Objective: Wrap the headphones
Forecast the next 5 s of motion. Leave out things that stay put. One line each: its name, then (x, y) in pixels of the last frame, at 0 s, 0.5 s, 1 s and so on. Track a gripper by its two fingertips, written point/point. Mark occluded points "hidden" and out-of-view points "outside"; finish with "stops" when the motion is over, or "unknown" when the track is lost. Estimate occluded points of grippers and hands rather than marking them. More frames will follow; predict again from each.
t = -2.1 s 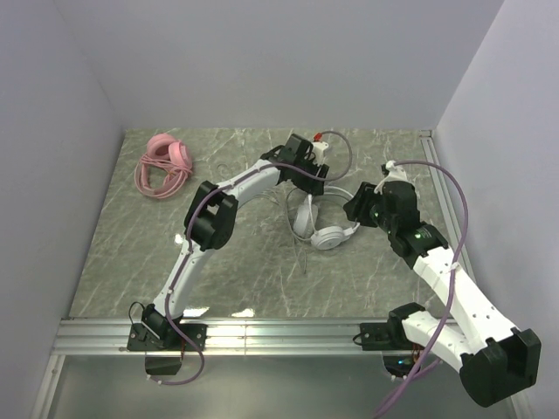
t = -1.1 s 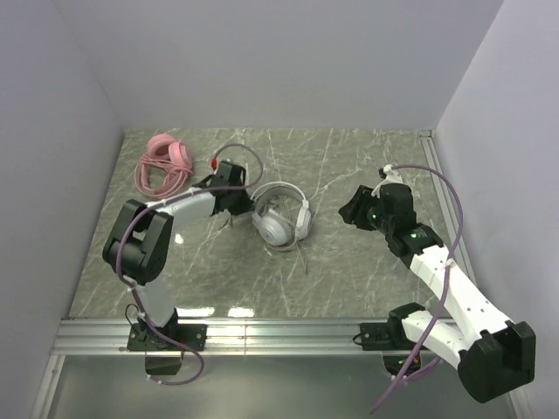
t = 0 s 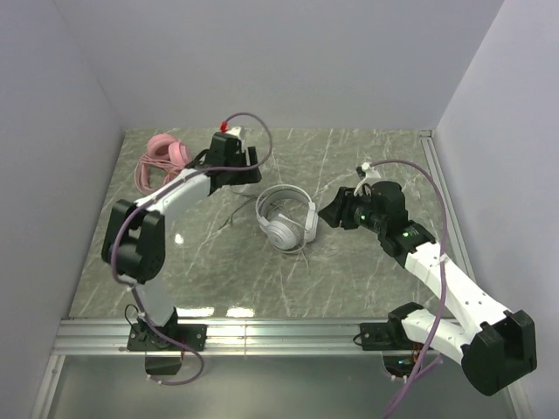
white headphones: (286, 219) (286, 219) (286, 219) (288, 221) (291, 220) (286, 205) (275, 200) (270, 181) (271, 168) (280, 161) (281, 149)
left gripper: (259, 177)/(247, 182) (269, 187)/(256, 188) (275, 195)/(263, 194) (275, 199)/(266, 198) (271, 199)/(265, 199) (256, 195)/(250, 197) (244, 198)/(238, 202) (232, 186)/(229, 190) (231, 177)/(228, 182) (240, 172)/(237, 176) (242, 164)/(239, 168)
right gripper: (319, 214)/(332, 226) (319, 214)/(332, 227) (319, 215)/(333, 228) (319, 215)/(333, 228) (319, 216)/(333, 229) (320, 216)/(334, 229) (318, 217)/(333, 227) (305, 220)/(321, 217) (295, 216)/(309, 208) (288, 205)/(297, 201) (278, 209)/(283, 208)

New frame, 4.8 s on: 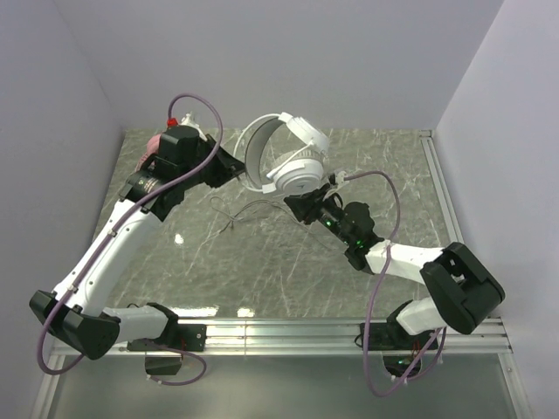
white headphones: (285, 155) (277, 143) (269, 132) (274, 142) (284, 158) (295, 179) (295, 178) (287, 160) (279, 142) (261, 135) (246, 131)
left gripper: (245, 167)/(242, 171) (239, 161)/(237, 165) (234, 155)/(232, 159) (238, 162)/(235, 167) (248, 174)/(245, 178) (258, 189)/(256, 194) (260, 190)/(257, 194) (255, 178)/(252, 183) (250, 166)/(247, 172) (233, 165)/(229, 169) (219, 165)/(215, 167)
right gripper: (284, 200)/(289, 198) (271, 219)/(275, 219) (259, 237)/(261, 240) (287, 219)/(289, 222) (301, 207)/(303, 209) (312, 200)/(313, 202) (305, 202)/(306, 204) (284, 212)/(286, 214) (264, 221)/(266, 224) (258, 236)/(260, 239) (255, 247)/(256, 250)

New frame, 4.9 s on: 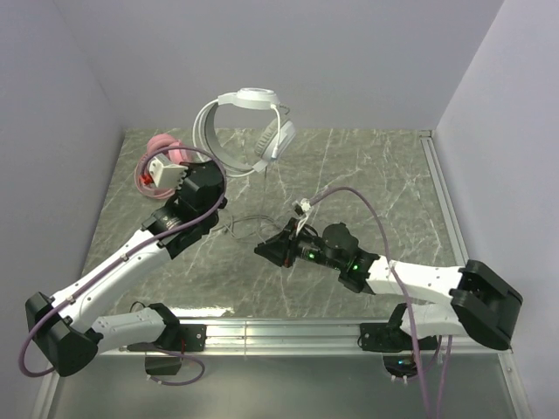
white headphones: (245, 130) (248, 134) (250, 136) (244, 125) (239, 113) (244, 117) (250, 123) (261, 126) (271, 131) (277, 137) (279, 141)
left gripper: (218, 165)/(215, 167) (221, 166)/(217, 168) (223, 166)/(218, 168) (215, 157)/(211, 161) (207, 148)/(204, 154) (210, 151)/(208, 156) (214, 153)/(212, 159) (226, 143)/(222, 149) (239, 137)/(234, 142) (251, 141)/(246, 145) (253, 143)/(248, 146)
right gripper: (254, 249)/(256, 251) (257, 238)/(259, 241) (261, 228)/(263, 230) (271, 228)/(282, 223) (282, 227)/(301, 215) (279, 195)/(295, 186) (284, 168)/(290, 168) (302, 176)/(305, 179) (305, 190)/(308, 193) (281, 205)/(284, 208) (266, 207)/(268, 209)

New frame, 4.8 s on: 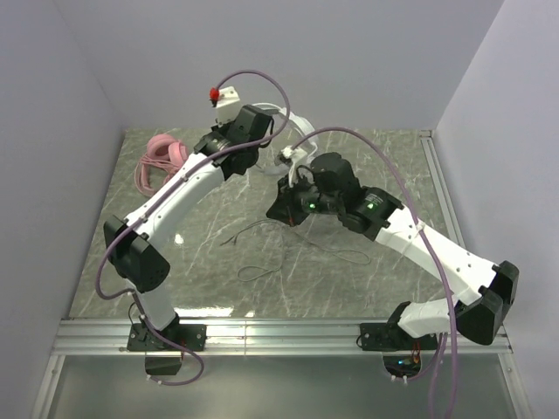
white headphones: (279, 141) (277, 141) (274, 141) (275, 147) (281, 149) (284, 147) (280, 155) (276, 159) (273, 158) (268, 159) (263, 161)
left gripper: (255, 142)/(250, 146) (250, 144)/(244, 147) (245, 146)/(239, 148) (247, 153)/(241, 155) (250, 155)/(244, 157) (253, 151)/(247, 153) (248, 151)/(241, 153) (243, 148)/(237, 149) (240, 142)/(234, 142) (236, 139)/(229, 139) (231, 138)/(224, 138)
right gripper: (266, 214)/(269, 216) (264, 192)/(266, 195) (261, 170)/(263, 173) (265, 150)/(267, 153) (278, 131)/(280, 133) (268, 122)/(270, 125) (277, 135)/(278, 137) (283, 150)/(284, 153) (284, 165)/(285, 167) (295, 174)/(297, 176) (310, 182)/(313, 183)

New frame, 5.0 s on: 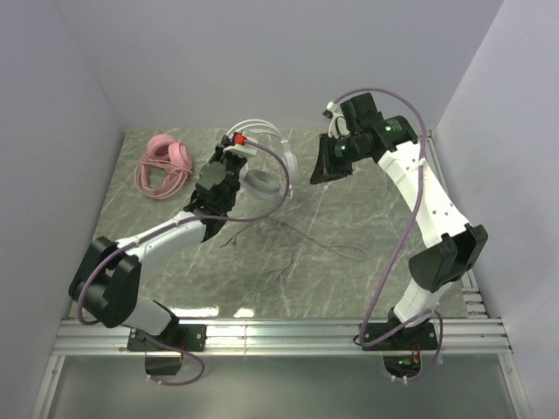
white headphones: (263, 161) (269, 171) (275, 180) (281, 189) (286, 194) (289, 192) (290, 185) (290, 174) (291, 164) (293, 155) (295, 146)
left gripper: (231, 138)/(224, 138) (237, 149)/(231, 150) (243, 160)/(238, 162) (249, 170)/(245, 174) (252, 177)/(249, 181) (252, 175)/(248, 180) (251, 171)/(246, 177) (248, 165)/(245, 170) (249, 157)/(245, 162) (251, 148)/(248, 153) (254, 139)/(250, 144)
right gripper: (310, 182)/(313, 183) (314, 181)/(317, 183) (318, 181)/(321, 182) (322, 181)/(325, 182) (323, 179)/(327, 180) (321, 174)/(324, 177) (321, 170)/(324, 174) (324, 170)/(327, 174) (321, 173)/(324, 176) (313, 178)/(316, 181) (305, 184)/(308, 186)

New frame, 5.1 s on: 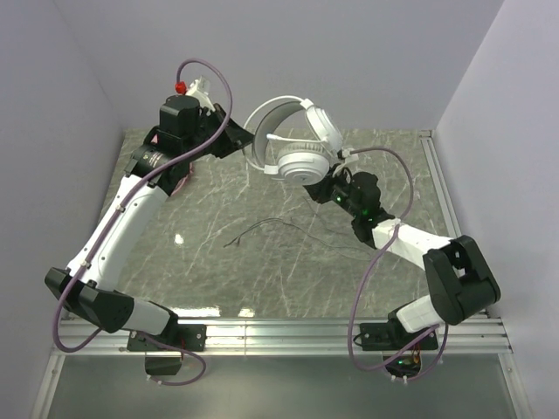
white headphones: (295, 143) (286, 128) (279, 117) (273, 111) (264, 104) (250, 92) (248, 115) (252, 150) (256, 177) (262, 196) (264, 199)
left gripper: (254, 137)/(251, 141) (247, 136)/(244, 140) (241, 133)/(239, 137) (236, 128)/(233, 133) (229, 123)/(226, 127) (221, 116)/(216, 121) (234, 125)/(228, 128) (245, 142)/(239, 144) (253, 158)/(247, 160) (257, 173)/(251, 174) (258, 174)/(252, 177)
right gripper: (303, 185)/(306, 188) (289, 200)/(291, 203) (277, 214)/(278, 216) (266, 225)/(268, 228) (257, 225)/(258, 227) (247, 216)/(249, 219) (261, 205)/(263, 208) (281, 208)/(283, 211) (290, 213)/(293, 215) (285, 218)/(288, 220) (279, 226)/(282, 229)

